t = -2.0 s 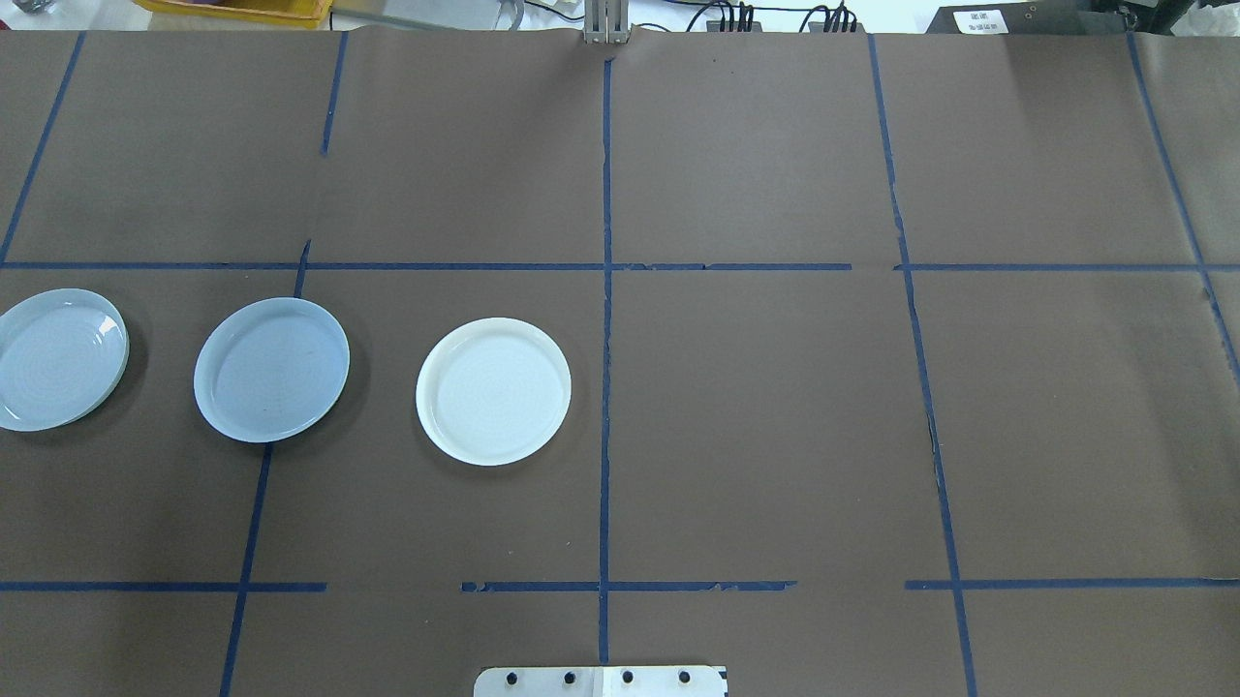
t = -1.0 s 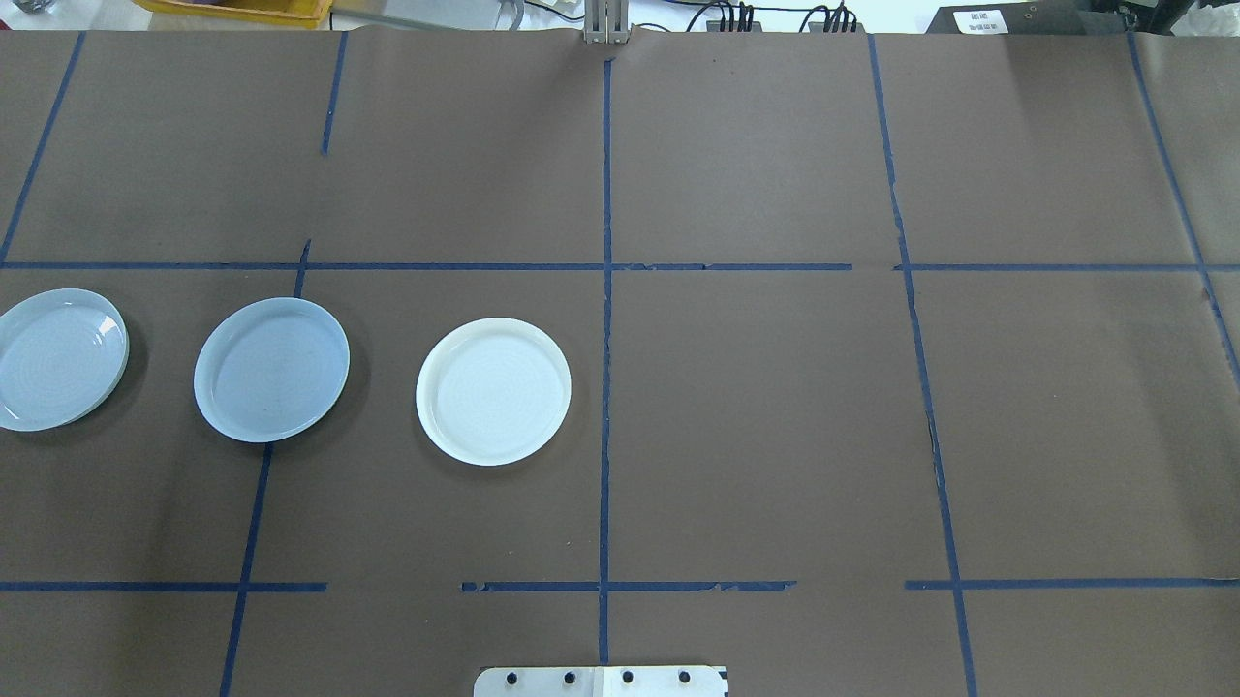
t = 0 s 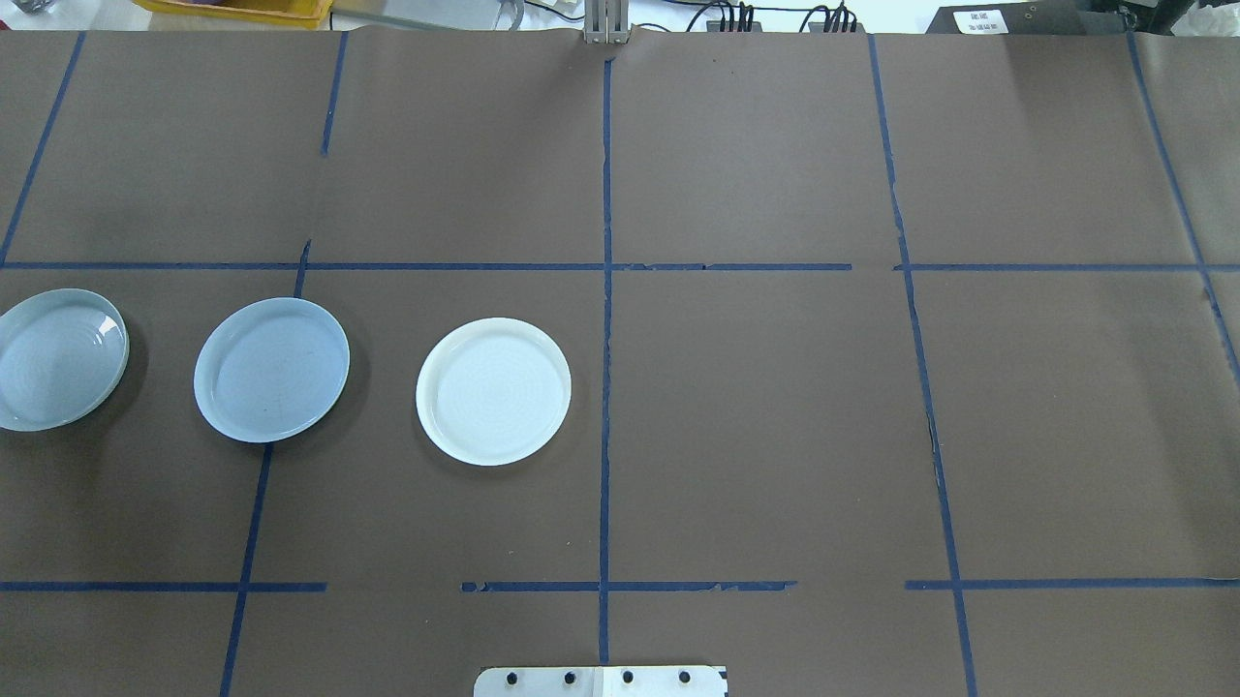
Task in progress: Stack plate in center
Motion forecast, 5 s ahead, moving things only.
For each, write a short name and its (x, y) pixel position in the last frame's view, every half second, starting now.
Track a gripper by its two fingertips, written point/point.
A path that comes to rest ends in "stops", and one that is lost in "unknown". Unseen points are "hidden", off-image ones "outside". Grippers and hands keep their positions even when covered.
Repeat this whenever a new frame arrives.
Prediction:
light blue plate: (54, 360) (54, 360) (56, 361) (67, 366) (118, 363) (198, 349) (249, 351) (260, 358) (270, 367) stops
black robot gripper: outside (7, 358)/(0, 387) (4, 364)/(0, 387) outside (55, 368)/(49, 373) (131, 361)/(126, 367) (181, 366)/(175, 372) (207, 362)/(186, 376) (248, 345)/(194, 377) (376, 347)/(320, 386) (455, 369)/(397, 405)

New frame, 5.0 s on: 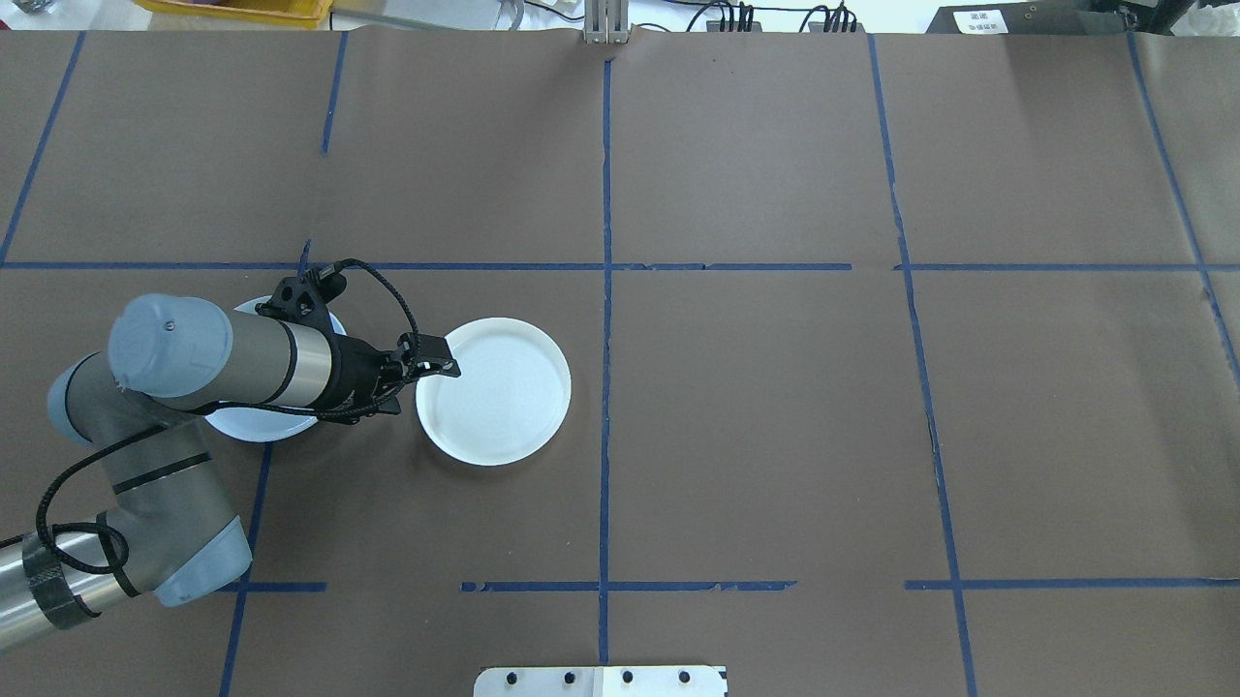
white plate: (494, 391) (494, 391) (499, 391) (507, 391) (429, 365) (316, 352) (271, 351) (263, 353) (266, 361) stops
black robot gripper: (459, 370)/(401, 407) (463, 384)/(407, 418) (456, 398)/(420, 421) (445, 418)/(437, 422) (361, 389)/(354, 394) (245, 367)/(237, 371) (200, 365)/(194, 371) (193, 368)/(187, 373) (196, 368)/(178, 376) (172, 338)/(125, 356) (145, 314)/(85, 335)

